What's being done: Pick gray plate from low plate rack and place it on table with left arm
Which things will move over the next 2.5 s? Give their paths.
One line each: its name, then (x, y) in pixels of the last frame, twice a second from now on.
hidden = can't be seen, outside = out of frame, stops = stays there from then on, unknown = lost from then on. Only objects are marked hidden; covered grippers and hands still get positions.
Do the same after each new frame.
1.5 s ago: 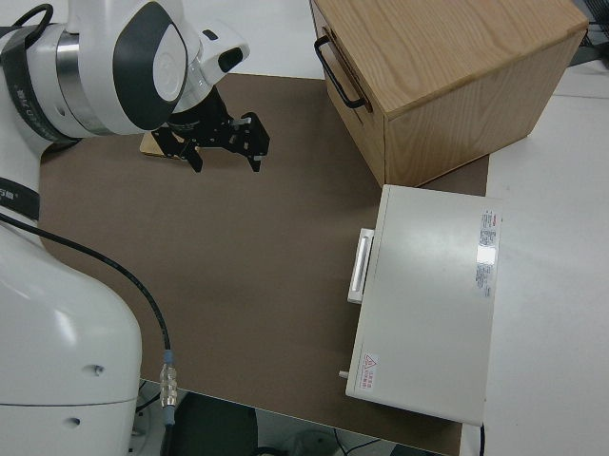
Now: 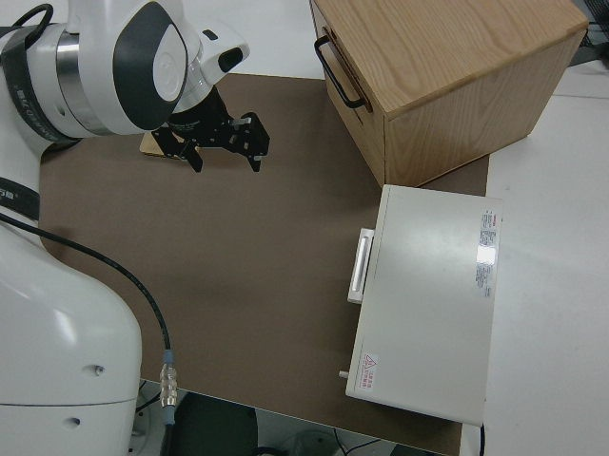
gray plate: hidden (27, 233) (31, 236) (38, 241) stops

